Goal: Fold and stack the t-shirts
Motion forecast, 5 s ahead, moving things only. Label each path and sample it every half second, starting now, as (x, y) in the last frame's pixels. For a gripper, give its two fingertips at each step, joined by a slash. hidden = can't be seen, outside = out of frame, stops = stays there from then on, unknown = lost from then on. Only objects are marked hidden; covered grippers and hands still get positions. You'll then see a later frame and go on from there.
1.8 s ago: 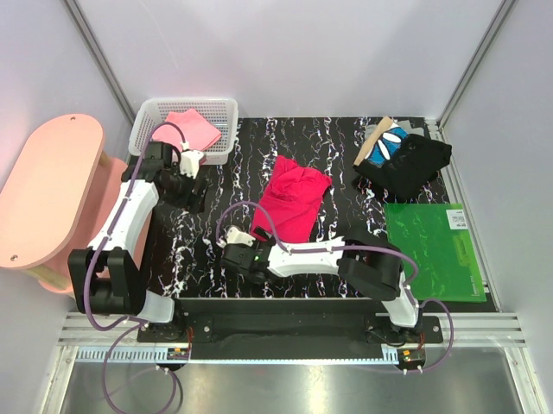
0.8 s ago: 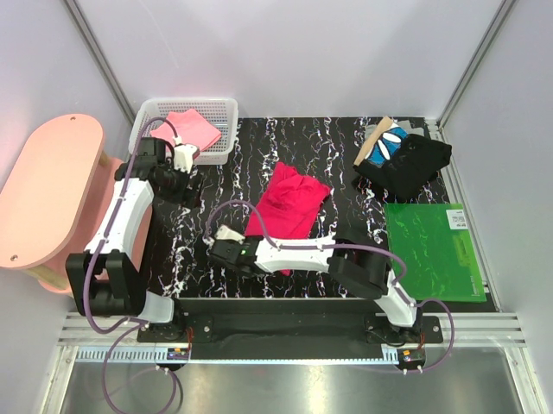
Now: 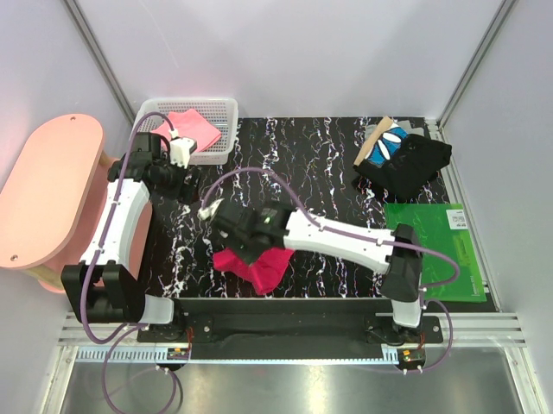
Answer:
red t-shirt: (257, 258) (260, 249) (261, 247) (261, 247) (261, 247) (267, 248) stops
robot's right gripper: (246, 257)/(246, 257) (272, 225)/(272, 225) (265, 227)/(280, 216) (255, 197)/(280, 191) (253, 241)/(270, 249) (263, 250)/(283, 256) (241, 239)/(260, 243) (234, 252)/(252, 259) (219, 246)/(236, 250) (222, 249)/(238, 255) (241, 238)/(257, 244)

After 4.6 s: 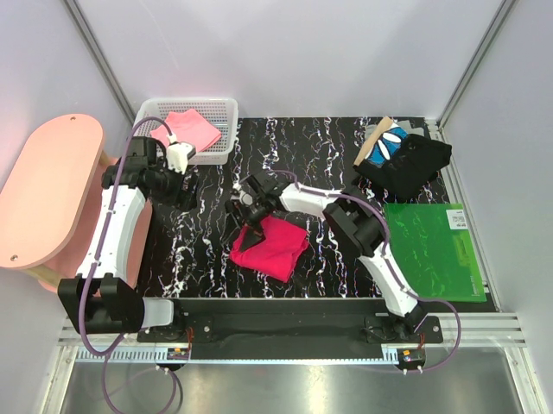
red t-shirt: (270, 248) (270, 247) (270, 247) (270, 247) (270, 247) (270, 248) (268, 254) (267, 253) (272, 238) (330, 166) (396, 135)
robot's left gripper: (173, 196)/(196, 205) (175, 195)/(197, 205) (176, 195)/(198, 205) (197, 198)/(217, 211) (248, 227)/(259, 247) (261, 249)/(269, 268) (258, 257)/(264, 273) (256, 256)/(262, 271) (227, 207)/(239, 223) (183, 198)/(201, 212) (177, 205)/(194, 217)
robot's right gripper: (223, 243)/(240, 250) (246, 247)/(262, 253) (253, 264)/(269, 271) (258, 219)/(272, 227) (281, 205)/(293, 216) (278, 217)/(289, 227) (271, 236)/(282, 244) (269, 259)/(273, 262) (275, 246)/(276, 247) (318, 154)/(319, 155) (392, 130)/(392, 132)

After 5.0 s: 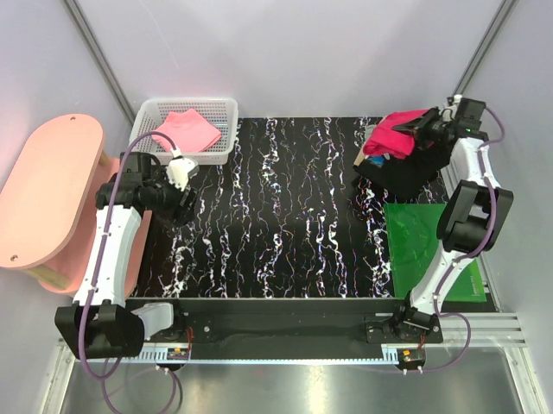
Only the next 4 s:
red t-shirt: (396, 135) (401, 142) (400, 155) (404, 156) (403, 160) (403, 160) (402, 163) stops
robot's left gripper: (177, 205)/(194, 217) (177, 205)/(194, 217) (177, 205)/(194, 217) (176, 201)/(193, 213) (174, 201)/(191, 212) (173, 208)/(191, 218) (169, 207)/(189, 218) (159, 207)/(183, 218) (156, 206)/(181, 215)
robot's right gripper: (392, 130)/(392, 132) (400, 139)/(401, 140) (406, 150)/(419, 173) (418, 101)/(430, 126) (390, 129)/(396, 151) (385, 114)/(394, 135) (361, 136)/(373, 155) (355, 130)/(367, 148) (316, 139)/(337, 142)

